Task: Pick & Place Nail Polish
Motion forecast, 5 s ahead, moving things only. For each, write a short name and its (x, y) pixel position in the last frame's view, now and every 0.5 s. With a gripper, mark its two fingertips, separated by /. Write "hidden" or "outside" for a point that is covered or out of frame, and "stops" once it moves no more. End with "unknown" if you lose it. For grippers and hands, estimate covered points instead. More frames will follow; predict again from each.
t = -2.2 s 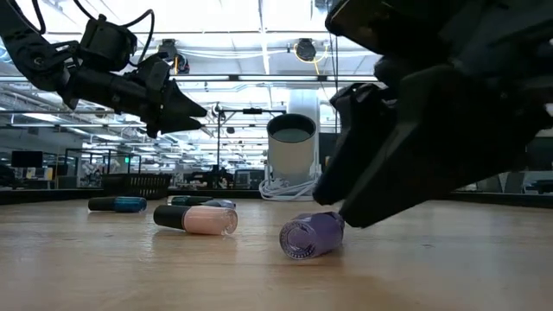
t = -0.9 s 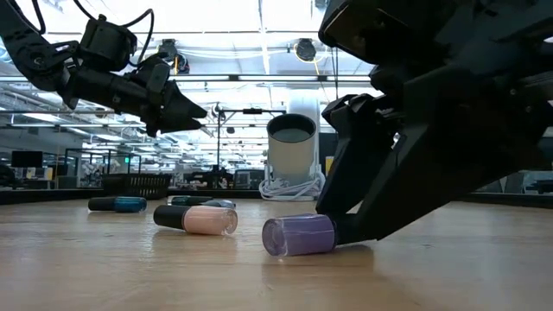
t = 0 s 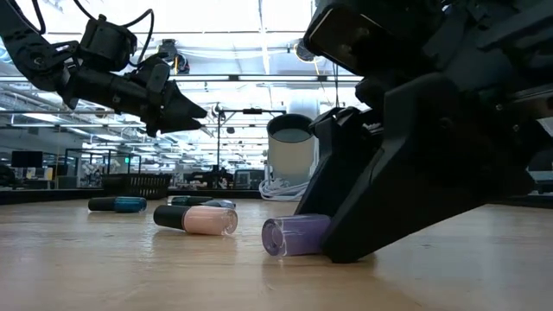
purple nail polish bottle: (314, 233) (314, 233) (314, 233) (314, 233) (314, 233) (316, 233) (336, 231) (350, 178) (300, 89) (277, 102) hidden
robot's left gripper: (203, 126)/(208, 115) (203, 126)/(208, 115) (203, 126)/(208, 115) (203, 126)/(208, 115) (203, 126)/(208, 116) (203, 126)/(208, 116) (203, 126)/(208, 116) (203, 126)/(208, 115) (203, 126)/(208, 115) (206, 115)/(210, 105) (209, 112)/(211, 100)
robot's right gripper: (343, 275)/(312, 250) (368, 294)/(333, 267) (385, 307)/(347, 277) outside/(360, 285) outside/(380, 296) outside/(382, 298) outside/(394, 306) (338, 131)/(333, 131) (302, 109)/(304, 107) (274, 93)/(275, 95) outside

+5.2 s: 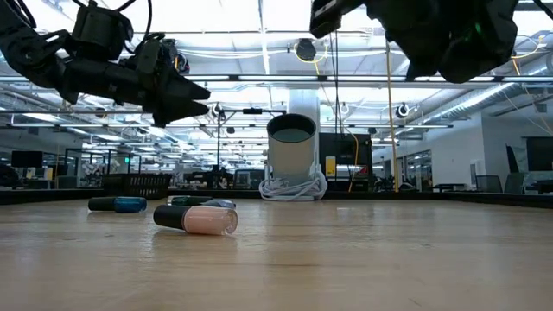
purple nail polish bottle: hidden hidden (279, 96) (285, 93) (287, 98) (277, 101) (227, 118) (176, 134) (137, 153) (134, 159) hidden
robot's left gripper: (211, 109)/(212, 96) (223, 73)/(216, 43) (243, 87)/(244, 59) (278, 102)/(283, 73) (293, 104)/(299, 75) (294, 99)/(295, 92) (277, 121)/(279, 118) (188, 124)/(192, 125) (135, 155)/(139, 156) (120, 153)/(138, 159) (128, 164)/(151, 169)
robot's right gripper: outside outside (283, 103)/(285, 101) (286, 99)/(288, 97) (289, 104)/(291, 102) (289, 104)/(291, 102) (275, 100)/(283, 103) (278, 96)/(282, 104) (277, 95)/(282, 103) stops

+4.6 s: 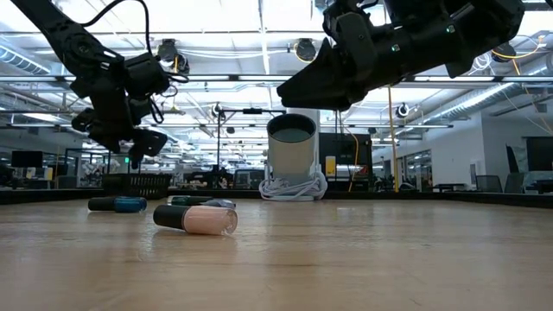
peach pink nail polish bottle: (196, 219) (196, 219) (196, 219) (196, 219) (196, 219) (194, 219) (190, 219) (189, 219) (180, 219) (173, 219) (174, 219)
robot's left gripper: (120, 153)/(140, 161) (133, 166)/(155, 170) (129, 166)/(151, 170) (150, 165)/(170, 167) (215, 114)/(220, 99) (217, 81)/(218, 58) (217, 81)/(218, 59) (217, 82)/(218, 59) stops
robot's right gripper: (277, 93)/(281, 102) (276, 90)/(281, 99) (276, 90)/(281, 100) (252, 77)/(254, 89) (194, 174)/(211, 174) (199, 218)/(215, 210) (220, 239)/(229, 230) (224, 244)/(230, 233) (228, 244)/(228, 237) (228, 245)/(229, 238) (200, 228)/(205, 220)

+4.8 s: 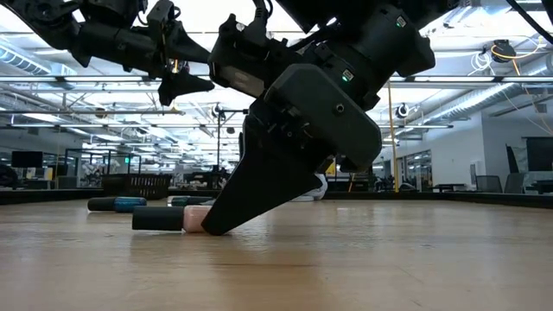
peach pink nail polish bottle: (179, 219) (167, 219) (167, 219) (179, 201) (241, 108) (289, 37) hidden hidden hidden hidden hidden
robot's right gripper: (227, 246)/(228, 236) (193, 224)/(198, 214) (175, 245)/(184, 232) (197, 255)/(199, 245) (236, 108)/(237, 109) (298, 10)/(293, 26) outside outside outside outside outside

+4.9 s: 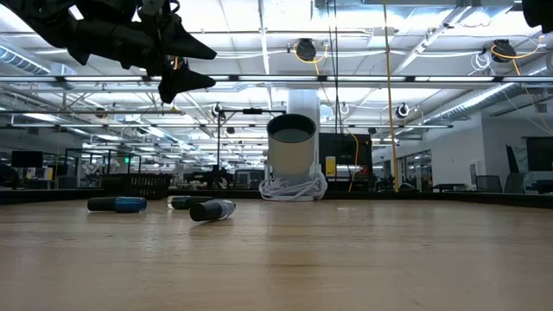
peach pink nail polish bottle: hidden (319, 20) (320, 57) (323, 85) (327, 90) (331, 95) (330, 96) (328, 96) (288, 89) (207, 92) (152, 120)
robot's left gripper: (217, 82)/(217, 57) (216, 83)/(217, 59) (233, 90)/(235, 59) (273, 102)/(276, 68) (324, 100)/(330, 62) (345, 104)/(355, 66) (343, 106)/(354, 72) (345, 98)/(347, 92) (314, 87)/(317, 83) (213, 92)/(215, 90) (162, 124)/(165, 122)
robot's right gripper: outside outside (306, 65)/(308, 71) (324, 91)/(327, 88) (328, 100)/(331, 96) (327, 99)/(330, 94) (327, 98)/(330, 94) (326, 99)/(329, 95) (324, 82)/(333, 83) (330, 56)/(338, 63) (326, 59)/(335, 66)

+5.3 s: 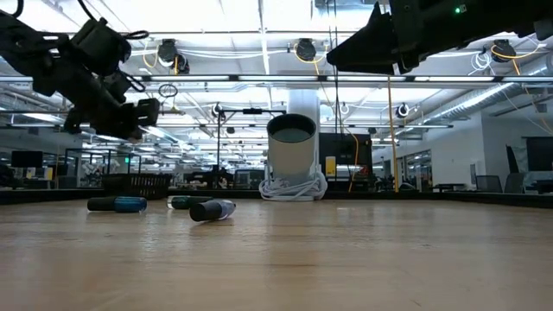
pale lavender nail polish bottle: (213, 210) (213, 210) (213, 210) (213, 210) (234, 210) (298, 211) (327, 211) (327, 211) (327, 211) (327, 211) (311, 210)
robot's left gripper: (136, 137)/(141, 136) (133, 143)/(141, 142) (127, 156)/(147, 156) (159, 146)/(178, 140) (167, 142)/(184, 134) (167, 143)/(184, 135) (166, 145)/(183, 137) stops
robot's right gripper: (326, 58)/(335, 65) (323, 59)/(332, 67) (317, 69)/(319, 77) (244, 129)/(248, 130) (188, 195)/(199, 188) (240, 171)/(242, 166) (284, 148)/(304, 155) (323, 204)/(340, 204) (345, 216)/(349, 209) (356, 242)/(356, 231) (359, 236)/(359, 233)

